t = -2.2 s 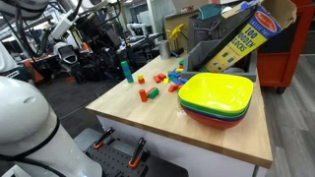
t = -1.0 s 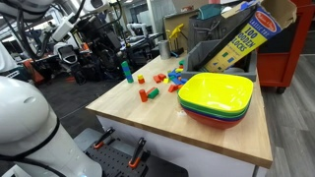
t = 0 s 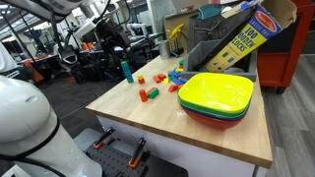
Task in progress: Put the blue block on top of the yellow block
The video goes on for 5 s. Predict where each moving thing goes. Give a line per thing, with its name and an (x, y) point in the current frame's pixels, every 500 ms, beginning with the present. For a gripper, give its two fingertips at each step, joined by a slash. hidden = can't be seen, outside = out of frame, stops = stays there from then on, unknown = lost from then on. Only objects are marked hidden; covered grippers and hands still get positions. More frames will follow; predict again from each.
gripper: (130, 57)/(118, 60) (135, 55)/(124, 58) (141, 51)/(130, 54) (141, 49)/(130, 52) (146, 58)/(136, 60) (153, 65)/(145, 65) (158, 69)/(151, 67) (164, 72)/(158, 68) (168, 75)/(163, 71) (172, 76)/(167, 72) (177, 74)/(172, 70)

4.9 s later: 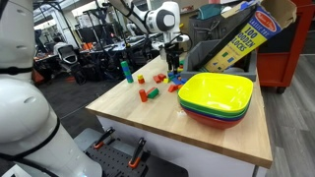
gripper: (176, 74)/(170, 70) (179, 76)/(174, 72) (181, 76)/(176, 72) (181, 76)/(179, 74) (182, 76)/(181, 76) (182, 77)/(179, 75) (179, 77)/(174, 73) (175, 77)/(171, 73) (175, 78)/(174, 73) (175, 79)/(174, 75) (175, 79)/(175, 77)

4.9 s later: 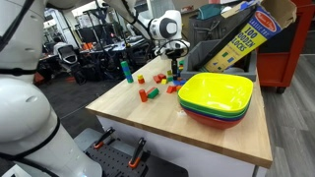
blue cube block: (175, 75) (174, 74) (169, 74) (161, 72) (153, 71) (147, 70) (143, 68) (139, 68) (137, 68) (137, 69) (137, 70)
gripper: (175, 80)/(175, 76) (176, 78)/(175, 77) (171, 76)/(170, 75) (160, 73)/(158, 72) (153, 71)/(151, 71) (147, 70)/(145, 70) (143, 70)/(141, 69) (141, 68)/(138, 67) (139, 68)/(136, 68) (139, 70)/(135, 70) (139, 71)/(136, 71)

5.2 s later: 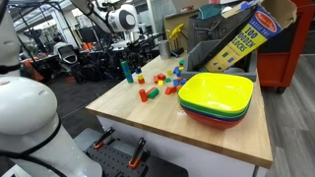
gripper: (139, 72)/(136, 71) (140, 73)/(137, 73) (140, 74)/(137, 73) (140, 74)/(137, 73) (142, 72)/(136, 71) (144, 68)/(136, 66) (146, 61)/(139, 61) (148, 57)/(138, 58) (148, 57)/(136, 59) (145, 54)/(132, 56) (142, 48)/(128, 51)

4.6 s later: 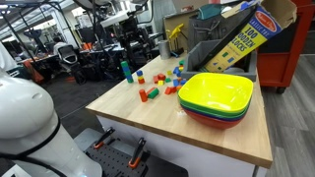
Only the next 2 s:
gripper: (145, 53)/(131, 55) (141, 47)/(127, 50) (137, 43)/(123, 47) stops

